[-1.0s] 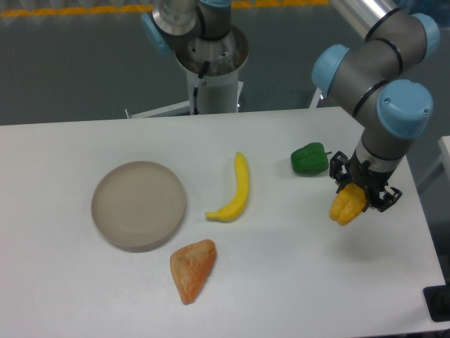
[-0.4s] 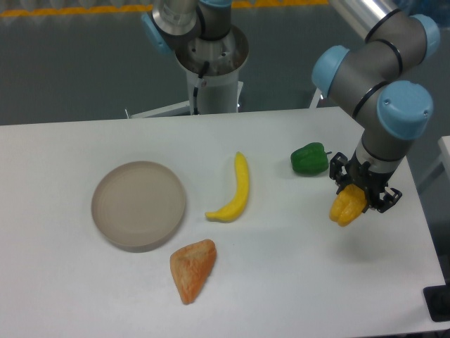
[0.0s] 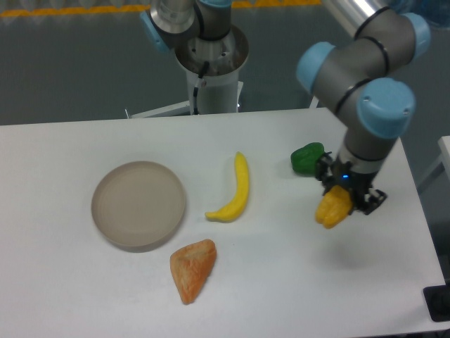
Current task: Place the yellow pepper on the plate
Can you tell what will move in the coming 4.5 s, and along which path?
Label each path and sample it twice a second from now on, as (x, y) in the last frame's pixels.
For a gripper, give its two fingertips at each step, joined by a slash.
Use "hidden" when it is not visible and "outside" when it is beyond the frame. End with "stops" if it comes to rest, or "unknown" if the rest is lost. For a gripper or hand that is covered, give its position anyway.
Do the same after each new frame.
yellow pepper: (335, 206) (248, 202) (177, 198) (145, 196) (147, 202) (149, 207) stops
gripper: (346, 204)/(341, 200) (264, 201)/(259, 197) (179, 193)/(176, 188) (156, 193)/(151, 185) (151, 205)/(140, 188) (152, 217)/(134, 187) (266, 231)/(233, 206) (335, 228)/(301, 202) (358, 228)/(325, 202) (358, 231)/(326, 205)

